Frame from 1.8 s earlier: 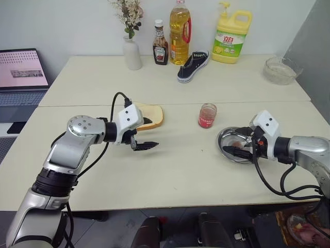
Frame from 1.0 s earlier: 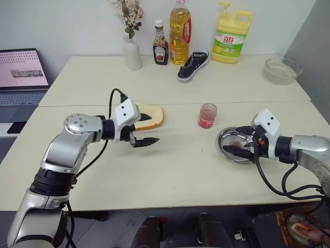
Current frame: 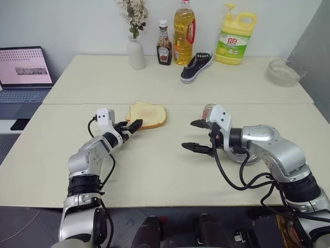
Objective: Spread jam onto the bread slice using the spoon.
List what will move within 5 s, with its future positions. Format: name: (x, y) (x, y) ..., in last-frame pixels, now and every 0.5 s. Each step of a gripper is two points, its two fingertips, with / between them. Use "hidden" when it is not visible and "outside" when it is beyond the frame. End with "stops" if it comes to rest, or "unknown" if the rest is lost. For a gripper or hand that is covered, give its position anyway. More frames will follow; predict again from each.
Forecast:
bread slice: (146, 117) (146, 117) (152, 111) (169, 135) (181, 149) (183, 149) (184, 150) (182, 151) stops
left gripper: (142, 120)/(128, 122) (140, 122)/(135, 124) (147, 117)/(146, 116) (160, 136)/(158, 133) (171, 141)/(169, 136) (175, 141)/(174, 135) (170, 131)/(171, 112) (182, 138)/(180, 113) (193, 145)/(189, 120) stops
right gripper: (181, 145)/(190, 123) (185, 142)/(195, 122) (200, 140)/(211, 120) (216, 148)/(227, 127) (220, 153)/(232, 132) (220, 151)/(233, 131) (233, 145)/(249, 129) (258, 140)/(264, 131) (266, 135)/(264, 129) (260, 133)/(258, 127) (256, 133)/(254, 128)

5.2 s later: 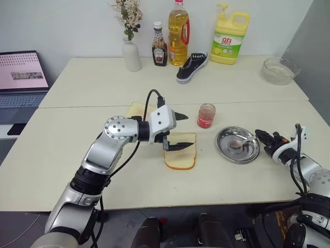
metal spoon: (245, 141) (244, 125) (227, 93) (214, 99) (210, 108) (208, 110) (211, 103) (214, 98) (219, 92) (223, 85) (204, 83)
left gripper: (194, 143)/(189, 118) (192, 139)/(186, 114) (182, 130)/(173, 108) (184, 132)/(173, 111) (181, 133)/(172, 112) (181, 133)/(172, 112) (183, 129)/(173, 107) (183, 128)/(173, 106) (180, 129)/(171, 107) (177, 130)/(169, 107) (161, 142)/(156, 118)
right gripper: (256, 134)/(255, 130) (254, 114)/(252, 110) (232, 79)/(231, 75) (214, 88)/(213, 84) (208, 99)/(207, 95) (206, 102)/(205, 99) (214, 93)/(213, 90) (223, 85)/(222, 82) (231, 81)/(230, 76) (239, 76)/(238, 71) (221, 70)/(221, 65)

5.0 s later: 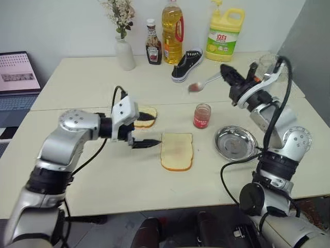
metal spoon: (204, 83) (182, 130) (181, 138) (183, 135) (187, 128) (184, 137) (193, 141) (185, 135) (185, 138) (197, 136) (176, 143)
left gripper: (161, 142)/(156, 118) (150, 166)/(147, 141) (150, 166)/(148, 141) (152, 165)/(149, 140) (154, 165)/(152, 139) (154, 165)/(152, 139) (156, 165)/(154, 139) stops
right gripper: (221, 70)/(221, 65) (185, 114)/(184, 110) (181, 123)/(180, 120) (184, 121)/(182, 117) (189, 113)/(187, 110) (189, 122)/(188, 119) (200, 127)/(198, 124) (192, 121)/(190, 117) (190, 125)/(189, 121) (204, 124)/(203, 120) (180, 130)/(179, 126)

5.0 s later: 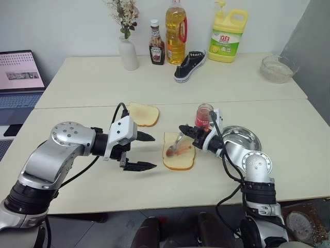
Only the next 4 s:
metal spoon: (176, 143) (193, 141) (195, 118) (217, 123) (239, 131) (256, 137) (255, 138) (250, 142) (248, 142)
left gripper: (157, 166)/(156, 139) (156, 166)/(155, 140) (158, 161)/(156, 135) (174, 159)/(171, 133) (191, 160)/(188, 134) (203, 161)/(201, 135) (202, 160)/(199, 134) (195, 157)/(192, 132) (170, 149)/(167, 126)
right gripper: (180, 130)/(179, 126) (199, 128)/(197, 125) (204, 102)/(202, 99) (227, 109)/(226, 105) (250, 120)/(249, 115) (268, 129)/(267, 123) (270, 132)/(264, 122) (271, 128)/(267, 119) (275, 117)/(272, 110)

